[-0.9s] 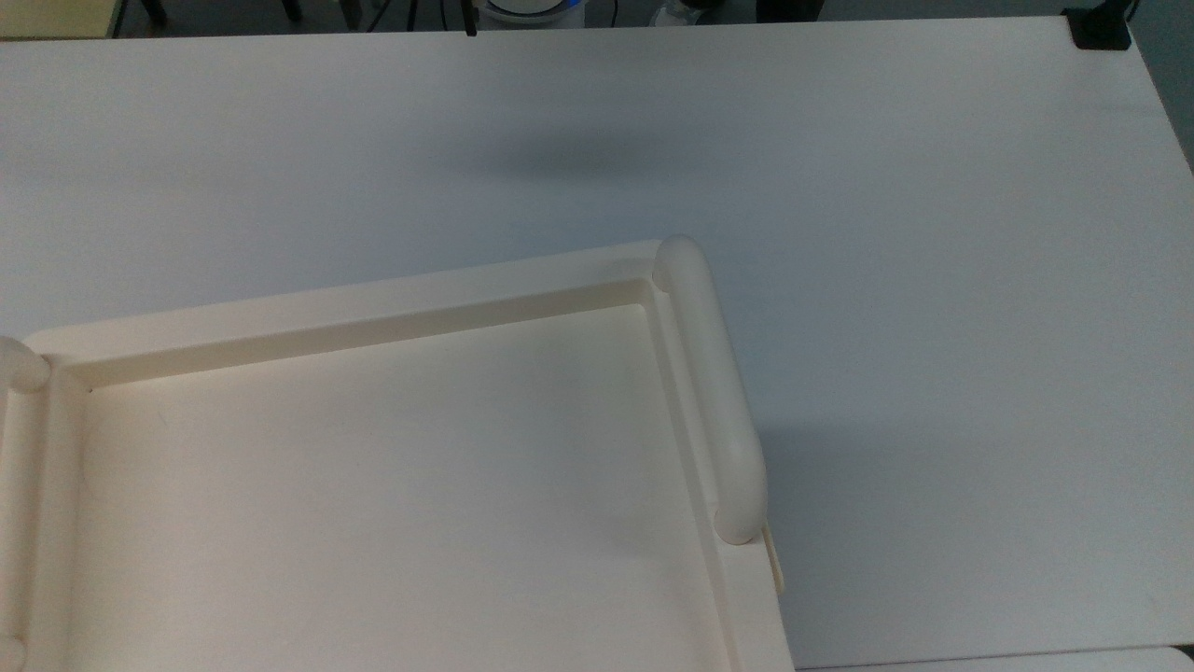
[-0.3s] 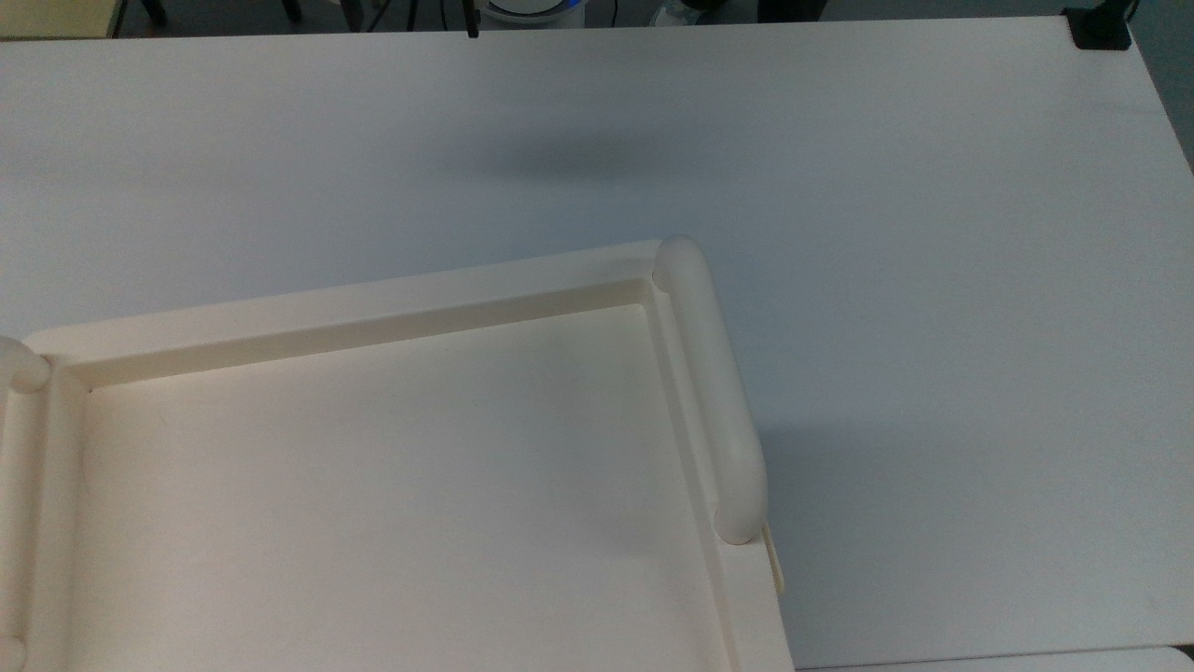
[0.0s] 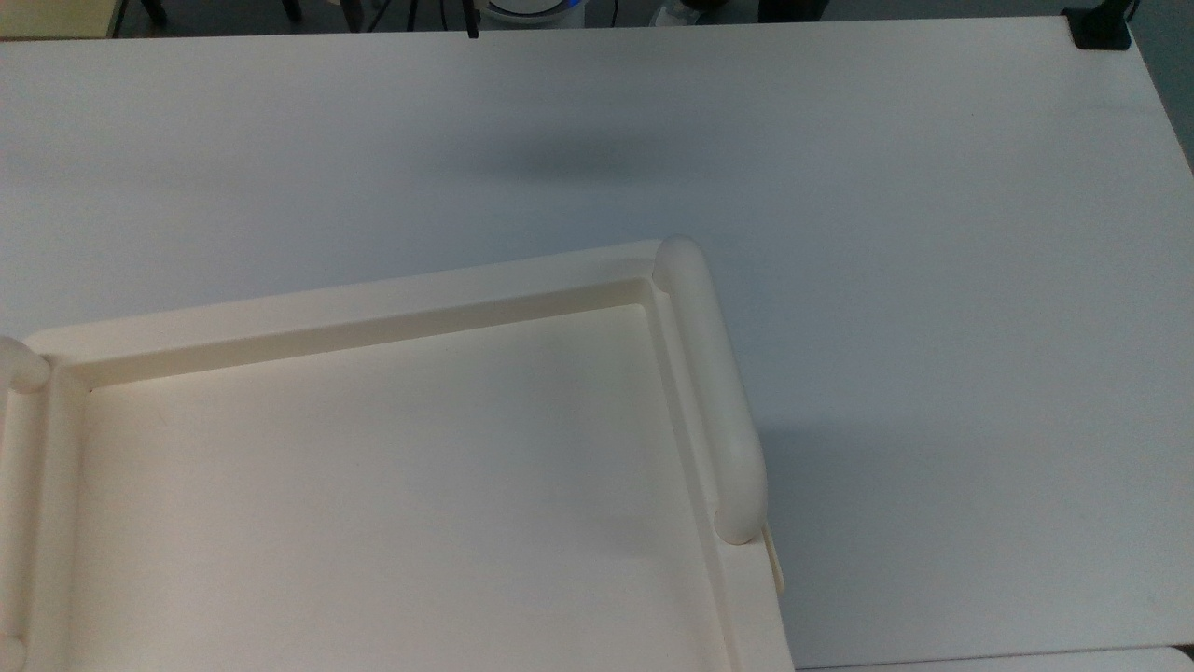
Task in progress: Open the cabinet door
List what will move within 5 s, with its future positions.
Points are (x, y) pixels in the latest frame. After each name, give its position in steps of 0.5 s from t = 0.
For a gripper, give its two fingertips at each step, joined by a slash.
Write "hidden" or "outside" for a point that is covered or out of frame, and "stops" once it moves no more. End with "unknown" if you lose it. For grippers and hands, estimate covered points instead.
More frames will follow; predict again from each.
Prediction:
black Robotiq gripper: (354, 28)/(474, 35) (342, 36)/(462, 29) (316, 53)/(442, 41) (380, 129)/(477, 114) (442, 205)/(523, 192) (480, 262)/(558, 251) (508, 296)/(588, 283) (547, 313)/(611, 303) (550, 315)/(594, 309) stops

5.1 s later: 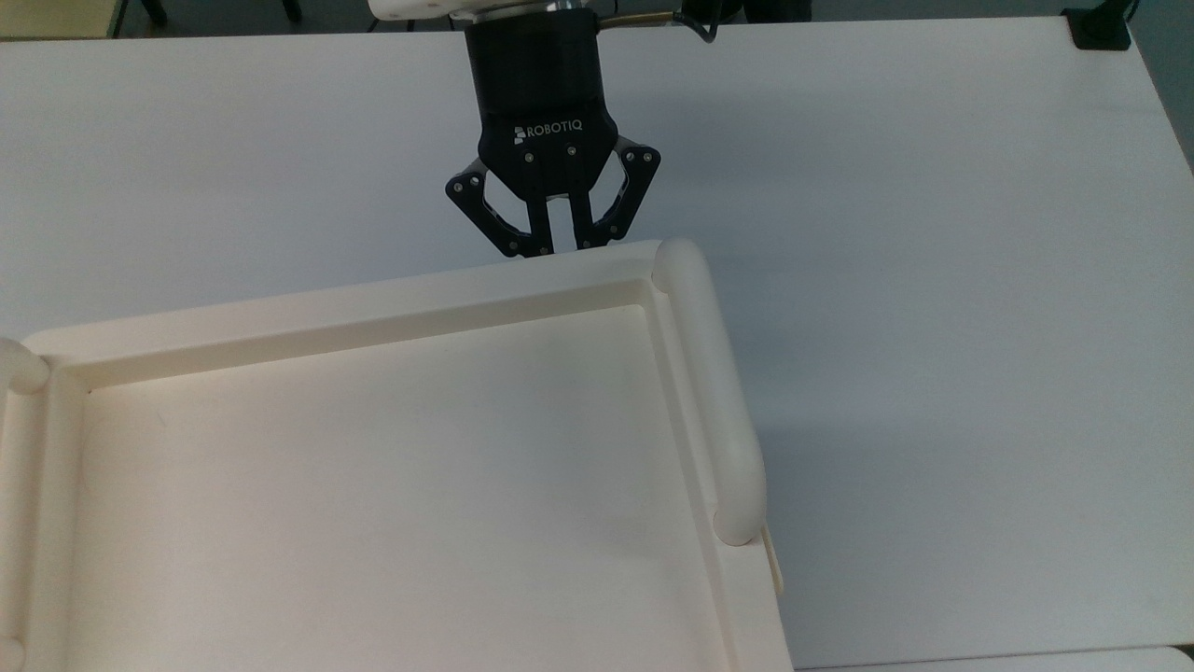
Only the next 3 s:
cream cabinet door: hidden (386, 317) (363, 285) (297, 240) (214, 229) (158, 231) (140, 235)
black Robotiq gripper: (549, 308)/(588, 302) (538, 264)/(569, 257) (483, 204)/(515, 193) (269, 107)/(378, 80) outside outside outside

